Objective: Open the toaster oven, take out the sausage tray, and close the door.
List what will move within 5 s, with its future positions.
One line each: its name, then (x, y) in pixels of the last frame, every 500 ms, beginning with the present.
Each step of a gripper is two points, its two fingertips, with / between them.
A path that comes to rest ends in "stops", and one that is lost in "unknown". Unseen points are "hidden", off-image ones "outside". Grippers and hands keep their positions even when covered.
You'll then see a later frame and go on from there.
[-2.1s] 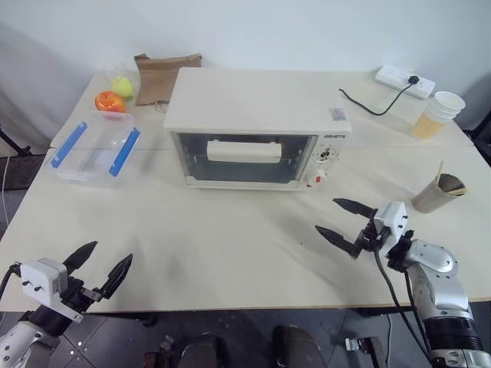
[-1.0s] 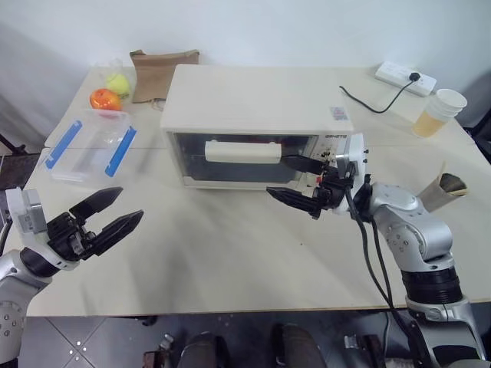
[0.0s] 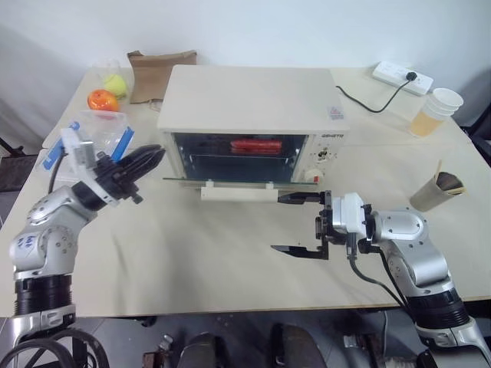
glass oven door with white handle: (239, 185) (245, 194) (243, 207) (239, 217) (237, 217) (235, 218) (233, 218) (230, 219) (228, 218) (240, 218) (240, 218)
metal baking tray: (240, 141) (248, 141) (245, 140) (240, 139) (238, 139) (235, 139) (233, 139) (230, 141) (229, 151) (244, 182) (248, 189)
red sausage: (256, 144) (265, 145) (261, 143) (256, 142) (253, 142) (251, 141) (250, 142) (246, 144) (245, 159) (264, 193) (270, 197)
red sausage: hidden hidden hidden hidden hidden hidden hidden hidden (220, 133) (234, 164) (232, 168)
left gripper: (160, 146)/(165, 149) (195, 169)/(199, 173) (195, 186)/(201, 194) (191, 199)/(200, 212) (180, 197)/(194, 214) (168, 194)/(187, 215) (166, 179)/(188, 203) (171, 147)/(193, 173) (174, 140)/(192, 163) (174, 150)/(190, 172) (164, 178)/(173, 191)
right gripper: (276, 199)/(271, 246) (295, 209)/(288, 252) (297, 186)/(283, 227) (287, 160)/(269, 198) (273, 155)/(261, 179) (258, 149)/(254, 159) (252, 148)/(250, 152) (250, 150)/(249, 153) (247, 166)/(245, 169) (262, 202)/(263, 205) (269, 209)/(269, 212)

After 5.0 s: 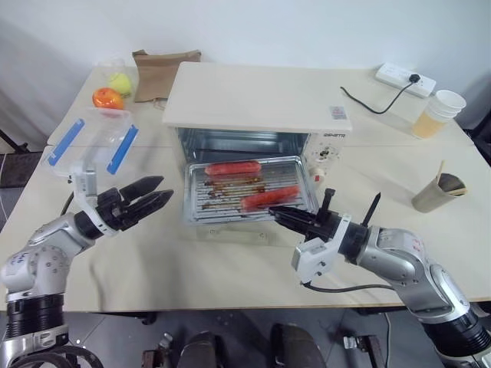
glass oven door with white handle: (240, 218) (238, 218) (240, 217) (240, 216) (240, 216) (240, 215) (237, 208) (239, 172) (242, 158) (247, 158) (257, 158)
metal baking tray: (248, 189) (241, 197) (226, 209) (211, 217) (168, 228) (102, 240) (83, 218) (89, 226) (122, 233) (189, 240) (246, 237)
red sausage: (270, 197) (262, 202) (253, 214) (245, 226) (209, 226) (140, 217) (124, 198) (130, 206) (161, 221) (224, 242) (274, 252)
red sausage: (232, 168) (222, 176) (211, 195) (201, 213) (162, 228) (101, 237) (88, 221) (94, 228) (123, 232) (187, 236) (243, 235)
left gripper: (164, 178)/(173, 191) (186, 202)/(191, 203) (186, 212)/(190, 213) (180, 224)/(184, 224) (144, 243)/(149, 243) (89, 266)/(93, 266) (75, 246)/(80, 245) (80, 251)/(84, 250) (106, 254)/(110, 253) (163, 251)/(168, 251) (216, 241)/(221, 241)
right gripper: (269, 209)/(269, 212) (262, 214)/(263, 217) (263, 215)/(263, 226) (265, 212)/(264, 234) (292, 210)/(289, 238) (309, 213)/(307, 219) (293, 217)/(293, 220) (294, 178)/(294, 180) (305, 177)/(304, 192) (336, 221)/(333, 263) (361, 236)/(356, 284)

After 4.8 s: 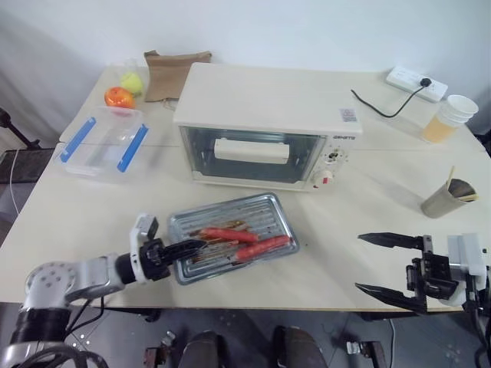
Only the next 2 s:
glass oven door with white handle: (251, 158) (266, 157) (259, 157) (252, 157) (253, 156)
metal baking tray: (232, 237) (265, 237) (262, 237) stops
red sausage: (263, 247) (291, 260) (287, 259) stops
red sausage: (229, 235) (263, 235) (263, 229) (264, 223) (266, 222)
left gripper: (203, 243)/(207, 243) (237, 237)/(241, 238) (216, 231)/(223, 237) (194, 225)/(204, 236) (174, 215)/(183, 234)
right gripper: (357, 237)/(354, 284) (367, 235)/(359, 282) (365, 231)/(356, 278) (363, 227)/(354, 274) (359, 226)/(351, 272)

